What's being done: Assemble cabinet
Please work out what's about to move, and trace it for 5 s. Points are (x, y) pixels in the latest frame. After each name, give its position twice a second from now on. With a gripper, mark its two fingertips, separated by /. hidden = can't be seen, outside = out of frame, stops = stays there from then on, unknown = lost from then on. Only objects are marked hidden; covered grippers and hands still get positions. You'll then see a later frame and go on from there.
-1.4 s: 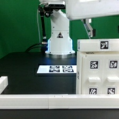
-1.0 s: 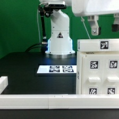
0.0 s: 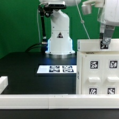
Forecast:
white cabinet top with markers: (102, 45) (102, 45) (101, 45) (101, 46) (100, 46) (100, 46) (100, 46) (100, 47) stops
gripper: (107, 42)/(103, 39) (102, 46)/(100, 42) (98, 46)/(104, 43) (92, 45)/(109, 44) (92, 45)/(112, 44) (91, 45)/(111, 45) (94, 45)/(111, 46) (100, 45)/(106, 47) (104, 46)/(105, 47) (105, 45)/(106, 47) (102, 39)/(112, 37)

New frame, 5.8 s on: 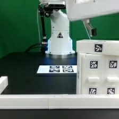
white cabinet top with markers: (100, 47) (100, 47) (100, 47) (100, 48) (100, 48) (102, 48) (103, 48) (102, 48) (101, 48) (101, 48) (102, 48)
gripper: (96, 35)/outside (97, 36)/outside (102, 38)/(118, 36) (99, 45)/(109, 41) (97, 48)/(107, 45) (95, 47)/(110, 45) (92, 47)/(114, 46) (91, 46)/(113, 46) (95, 46)/(111, 47) (99, 45)/(107, 48) (103, 45)/(105, 48)

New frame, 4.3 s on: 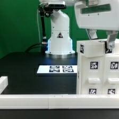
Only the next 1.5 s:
gripper: (97, 45)/(109, 48) (102, 45)/(105, 48) (103, 45)/(106, 49) (104, 30)/(108, 30)

